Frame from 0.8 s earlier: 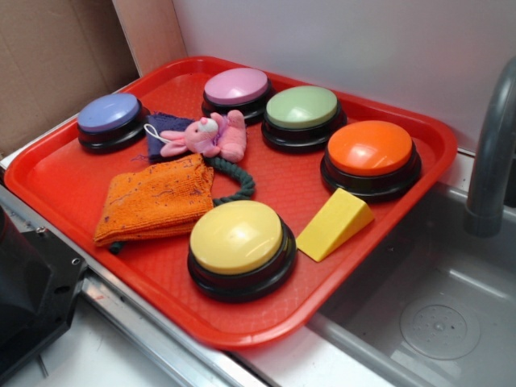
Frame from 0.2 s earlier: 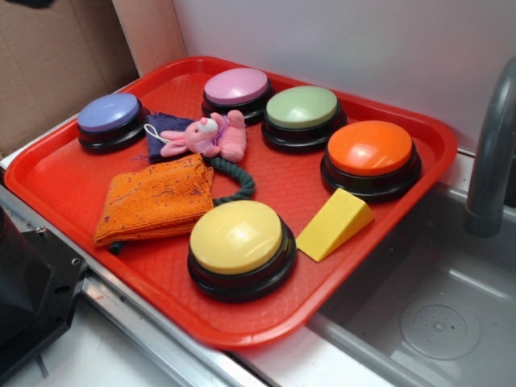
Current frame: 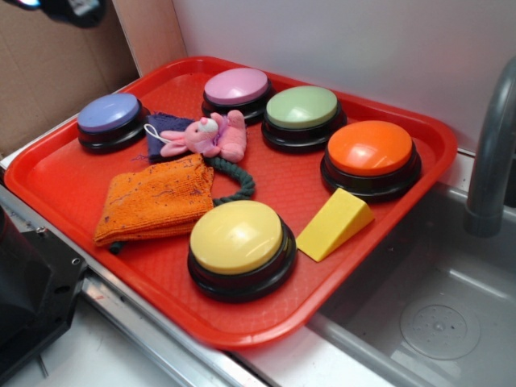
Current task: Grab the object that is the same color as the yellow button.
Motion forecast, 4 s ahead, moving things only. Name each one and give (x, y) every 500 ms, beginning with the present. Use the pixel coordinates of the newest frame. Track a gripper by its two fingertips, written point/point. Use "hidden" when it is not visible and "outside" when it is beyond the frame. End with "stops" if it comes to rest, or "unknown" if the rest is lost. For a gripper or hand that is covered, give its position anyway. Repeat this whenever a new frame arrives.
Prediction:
yellow wedge block: (335, 223) (335, 223) (335, 223) (335, 223) (335, 223) (332, 223) (308, 216) (296, 213) (283, 211)
yellow button with black base: (241, 250) (241, 250) (241, 250) (241, 250) (241, 250) (241, 250) (235, 253) (226, 252) (217, 252)
robot's right gripper: (50, 15)/(93, 26) (161, 85)/(212, 100) (242, 143)/(299, 163) (288, 189)/(344, 216) (306, 206)/(359, 235) (316, 205)/(367, 228) (292, 201)/(345, 220) (288, 201)/(334, 217) (278, 197)/(322, 210)

